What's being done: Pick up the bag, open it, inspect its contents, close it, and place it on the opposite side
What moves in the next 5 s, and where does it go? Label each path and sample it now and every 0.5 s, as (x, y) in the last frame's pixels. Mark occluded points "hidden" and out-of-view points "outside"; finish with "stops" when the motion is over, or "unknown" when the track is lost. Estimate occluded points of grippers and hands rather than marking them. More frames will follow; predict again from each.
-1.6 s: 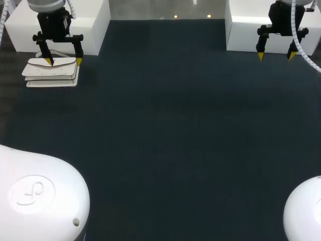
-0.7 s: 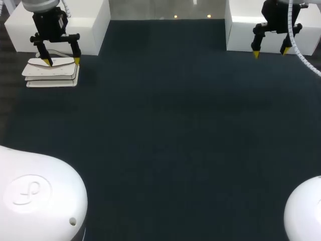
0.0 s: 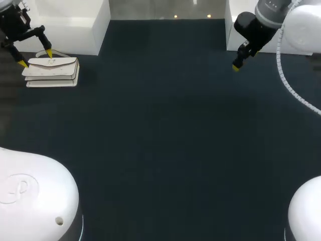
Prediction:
robot's left gripper: (37, 59) (26, 62) (20, 65) (17, 67) (18, 65) (15, 64) (14, 64) (14, 63) (18, 66) (23, 65) (27, 66)
robot's right gripper: (244, 60) (229, 69) (220, 73) (214, 73) (211, 71) (202, 72) (200, 74) stops

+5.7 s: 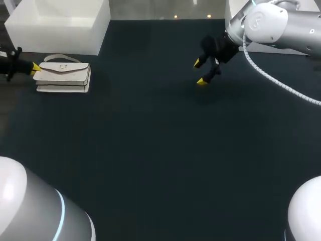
white handbag: (63, 76) (70, 81) (72, 82) (82, 83) (95, 85) (106, 86) (108, 86) (108, 86) (108, 86) (110, 86) (114, 86)
robot's left gripper: (37, 70) (45, 73) (46, 74) (56, 76) (71, 78) (82, 80) (79, 80) (76, 80) (81, 81) (84, 80) (89, 80)

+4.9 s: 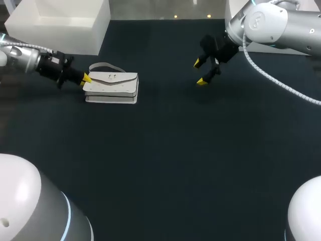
white handbag: (111, 86) (126, 85) (140, 85) (152, 85) (158, 83) (160, 81) stops
robot's left gripper: (87, 81) (102, 80) (117, 80) (129, 80) (137, 79) (135, 75) (137, 74) (137, 72) (126, 68) (110, 60) (104, 55)
robot's right gripper: (199, 73) (199, 73) (199, 73) (199, 73) (199, 73) (199, 73) (199, 73) (199, 73) (197, 68) (188, 61) (185, 62)

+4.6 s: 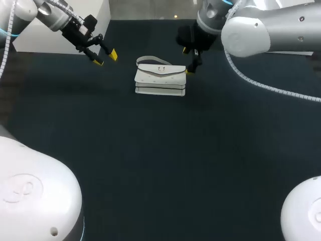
robot's left gripper: (107, 58) (104, 54) (106, 50) (116, 46) (125, 51) (127, 50) (135, 56) (138, 57) (138, 56) (139, 58) (142, 60)
robot's right gripper: (187, 61) (185, 63) (184, 60) (176, 69) (177, 74) (177, 76) (177, 79) stops

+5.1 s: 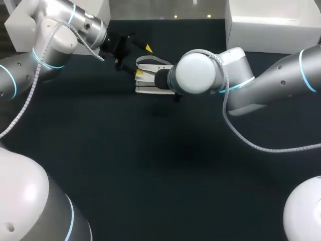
robot's left gripper: (144, 61) (148, 66) (149, 68) (150, 69) (152, 69) (153, 68) (151, 59) (150, 53) (151, 57) stops

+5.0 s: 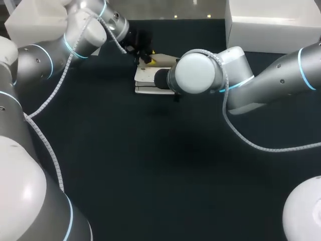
white handbag: (160, 75) (159, 72) (159, 69) (158, 65) (157, 60) stops
robot's left gripper: (153, 58) (153, 58) (153, 53) (152, 45) (150, 36) (147, 32) (148, 33) (148, 35) (146, 34) (146, 33) (146, 32)
robot's right gripper: (175, 80) (175, 80) (174, 76) (174, 69) (175, 62) (174, 54) (173, 52) (170, 45) (170, 46) (170, 50) (170, 57)

